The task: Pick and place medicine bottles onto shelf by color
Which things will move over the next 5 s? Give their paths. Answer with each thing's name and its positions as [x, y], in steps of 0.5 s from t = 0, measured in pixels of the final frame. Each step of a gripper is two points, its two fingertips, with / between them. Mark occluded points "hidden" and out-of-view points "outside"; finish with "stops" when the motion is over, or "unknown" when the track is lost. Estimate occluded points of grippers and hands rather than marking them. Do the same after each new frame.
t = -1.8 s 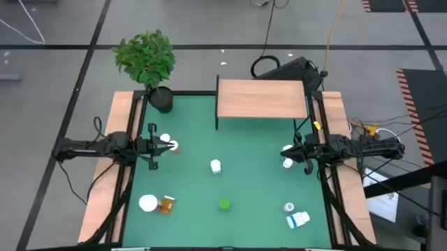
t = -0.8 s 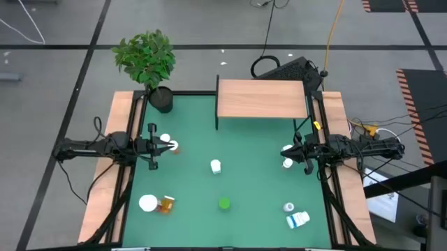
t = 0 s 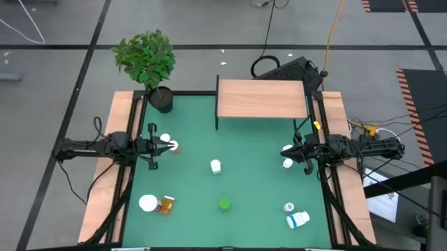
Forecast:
robot's left gripper: [175, 145]/[175, 146] [175, 145]/[175, 146] [175, 145]/[175, 146] [175, 145]/[175, 146] [175, 145]/[175, 146] [172, 139]/[172, 140] [174, 131]/[174, 133] [184, 126]/[184, 127] [199, 122]/[200, 128] stops
robot's right gripper: [280, 155]/[280, 155] [280, 155]/[280, 155] [280, 155]/[280, 155] [280, 155]/[280, 155] [284, 145]/[284, 145] [280, 136]/[280, 135] [281, 123]/[287, 116] [281, 144]/[286, 138] [284, 149]/[291, 144] [285, 152]/[294, 146] [286, 154]/[290, 149]

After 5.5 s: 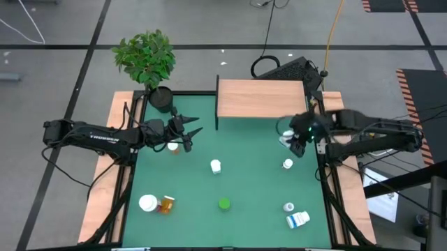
white bottle with blue label: [287, 139] [289, 118] [292, 97] [293, 85] stops
robot's left gripper: [200, 118]/[203, 127] [200, 119]/[203, 128] [199, 121]/[203, 129] [199, 121]/[203, 130] [199, 121]/[202, 130] [199, 122]/[202, 130] [199, 123]/[202, 132] [200, 125]/[203, 134] [200, 125]/[203, 134] [204, 136]/[205, 146] [213, 153]/[213, 164]
robot's right gripper: [286, 140]/[289, 133] [291, 95]/[295, 88] [291, 88]/[296, 83] [290, 88]/[294, 80] [291, 86]/[295, 78] [292, 83]/[297, 74] [288, 80]/[294, 70] [282, 124]/[286, 115] [267, 150]/[269, 139] [262, 180]/[260, 168] [273, 208]/[272, 197]

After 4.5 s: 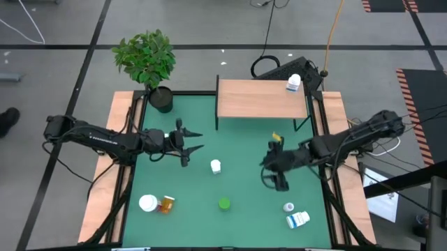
white square medicine bottle: [216, 167] [216, 167] [216, 167] [216, 167] [216, 167] [216, 167] [219, 169] [222, 173] [225, 176] stops
robot's left gripper: [204, 136]/[205, 146] [213, 153]/[213, 164] [221, 165]/[221, 175] [217, 164]/[217, 174] [207, 161]/[208, 171] [204, 159]/[206, 169] [204, 158]/[206, 168] [207, 162]/[208, 172] [214, 167]/[213, 176] [221, 166]/[217, 177] [228, 170]/[224, 183]
robot's right gripper: [262, 180]/[260, 168] [273, 208]/[272, 197] [288, 197]/[292, 187] [261, 178]/[265, 169] [224, 165]/[229, 157] [211, 170]/[218, 157] [211, 170]/[216, 159] [221, 179]/[220, 170] [222, 176]/[221, 166] [228, 194]/[227, 182] [232, 187]/[233, 176]

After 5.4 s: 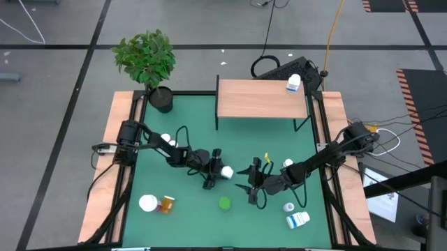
white square medicine bottle: [226, 173] [228, 169] [228, 167] [229, 166] [232, 167] [265, 130] [284, 103] [290, 96] stops
robot's left gripper: [230, 171]/[228, 178] [231, 167]/[229, 174] [231, 163]/[230, 171] [231, 162]/[230, 170] [227, 162]/[228, 175] [226, 155]/[226, 170] stops
robot's right gripper: [233, 183]/[235, 173] [227, 176]/[230, 162] [226, 173]/[229, 159] [224, 171]/[226, 159] [229, 171]/[229, 163] [262, 131]/[263, 123] [280, 103]/[284, 96] [287, 96]/[292, 90] [291, 94]/[298, 86] [282, 113]/[286, 103] [285, 105]/[290, 98]

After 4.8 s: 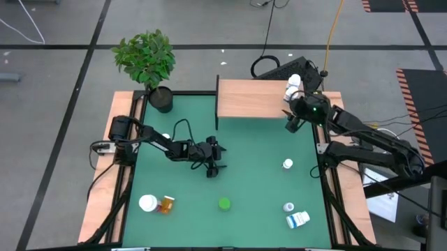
clear bottle with green cap: [224, 204] [224, 204] [224, 204] [224, 204] [224, 204] [225, 204] [225, 204] [226, 204] [234, 187] [248, 159] [287, 109]
robot's left gripper: [225, 152]/[226, 167] [225, 152]/[225, 167] [225, 152]/[225, 167] [221, 157]/[221, 172] [220, 181]/[216, 199] [220, 186]/[219, 204] [219, 183]/[220, 201] [219, 181]/[221, 198] [217, 178]/[219, 195] [218, 175]/[220, 192] [221, 161]/[224, 177]
robot's right gripper: [283, 108]/[287, 101] [287, 104]/[292, 97] [288, 103]/[294, 96] [275, 118]/[278, 110] [251, 161]/[250, 152] [234, 204]/[227, 190] [227, 213]/[220, 200] [227, 211]/[222, 202] [229, 201]/[224, 191] [246, 163]/[245, 152] [282, 109]/[289, 101]

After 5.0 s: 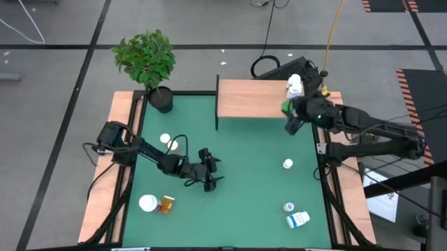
clear bottle with green cap: [287, 109] [291, 105] [291, 104] [292, 103] stops
robot's left gripper: [221, 161]/[224, 177] [220, 163]/[223, 179] [219, 163]/[222, 179] [220, 163]/[223, 179] [220, 163]/[223, 179] [220, 163]/[223, 179] [220, 163]/[223, 178] [219, 158]/[223, 173] [215, 159]/[220, 173] [202, 154]/[210, 168] [172, 142]/[184, 152]
robot's right gripper: [282, 109]/[289, 101] [287, 104]/[294, 97] [286, 102]/[293, 96] [288, 101]/[295, 94] [288, 101]/[295, 94] [288, 101]/[295, 94] [291, 100]/[298, 92] [290, 104]/[298, 92] [267, 155]/[265, 144] [254, 181]/[253, 169] [246, 182]/[244, 170]

